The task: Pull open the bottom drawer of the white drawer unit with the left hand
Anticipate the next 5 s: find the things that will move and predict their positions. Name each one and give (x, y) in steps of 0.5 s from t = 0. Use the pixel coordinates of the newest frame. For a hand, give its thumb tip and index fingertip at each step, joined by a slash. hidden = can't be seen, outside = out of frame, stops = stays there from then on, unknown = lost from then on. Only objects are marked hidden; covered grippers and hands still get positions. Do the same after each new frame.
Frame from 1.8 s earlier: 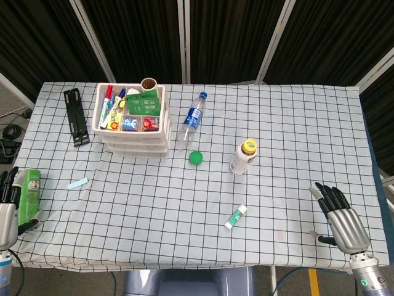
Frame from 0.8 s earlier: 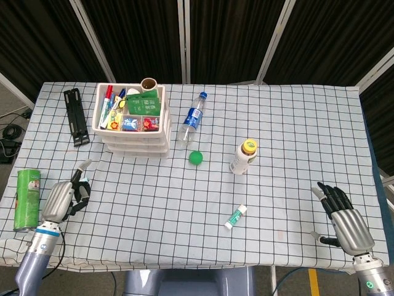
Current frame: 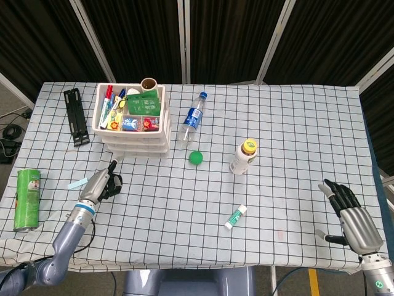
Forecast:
left robot hand: (116, 178)/(122, 156) (127, 172)/(133, 152) (134, 169)/(139, 149) (138, 167)/(142, 148) (140, 167)/(145, 150) (137, 171)/(146, 158) (132, 175)/(140, 158) (133, 174)/(139, 154) (136, 172)/(143, 153) (139, 171)/(146, 152) (142, 170)/(148, 152)

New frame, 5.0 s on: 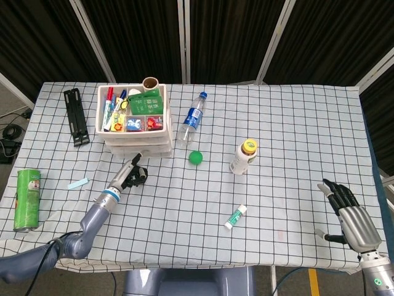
clear plastic drawer: (142, 142) (143, 143) (144, 145) (145, 147) (145, 147) (145, 147) (145, 150) (146, 155) (147, 162) (146, 166) (145, 167)
blue binder clip: hidden hidden hidden hidden hidden hidden hidden (150, 152) (150, 159) (150, 163) (149, 164)
left robot hand: (142, 170)/(148, 152) (145, 171)/(153, 153) (144, 175)/(155, 163) (136, 179)/(149, 172) (126, 179)/(137, 161) (117, 175)/(125, 154) (116, 174)/(123, 160) (118, 175)/(125, 169) (117, 180)/(125, 177) (117, 185)/(126, 182) (118, 191)/(125, 182)

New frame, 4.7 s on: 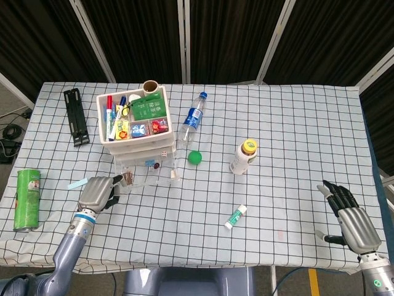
left robot hand: (117, 187)/(126, 184) (119, 193)/(125, 180) (119, 197)/(123, 176) (113, 199)/(119, 175) (114, 203)/(119, 183) (115, 203)/(120, 183) (114, 201)/(119, 177) (113, 189)/(120, 169) (120, 181)/(130, 165) (131, 177)/(142, 165) (139, 174)/(149, 164)
right robot hand: (316, 231)/(318, 186) (316, 231)/(317, 186) (315, 231)/(317, 186) (315, 232)/(316, 187) (315, 232)/(316, 187) (315, 232)/(316, 187) (315, 232)/(316, 187) (315, 232)/(317, 186) (319, 227)/(323, 182) (321, 225)/(326, 180) (322, 225)/(327, 179)

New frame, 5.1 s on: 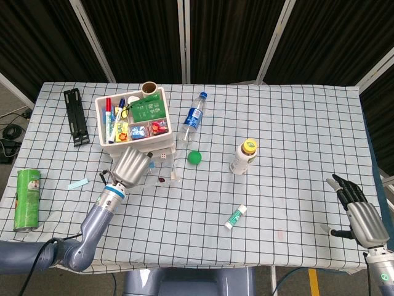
blue binder clip: (149, 166) hidden hidden hidden hidden hidden hidden hidden hidden hidden (92, 175)
left robot hand: (140, 174)/(150, 163) (144, 173)/(154, 164) (145, 172)/(153, 165) (146, 171)/(153, 165) (147, 171)/(153, 165) (147, 171)/(153, 166) (148, 171)/(153, 166) (144, 173)/(151, 167) (130, 176)/(138, 170) (92, 180)/(102, 171) (76, 178)/(84, 160)
right robot hand: (322, 225)/(327, 179) (322, 225)/(328, 179) (323, 225)/(329, 179) (323, 225)/(329, 179) (323, 225)/(328, 179) (322, 225)/(327, 180) (321, 226)/(327, 180) (322, 226)/(327, 180) (321, 227)/(327, 181) (318, 232)/(321, 186) (318, 231)/(321, 186)

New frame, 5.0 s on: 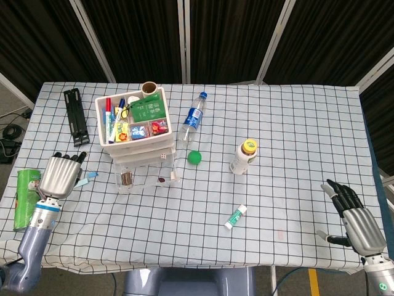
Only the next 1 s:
blue binder clip: (92, 175) (105, 163) (105, 163)
left robot hand: (76, 178)/(84, 160) (78, 179)/(78, 147) (60, 212)/(50, 175)

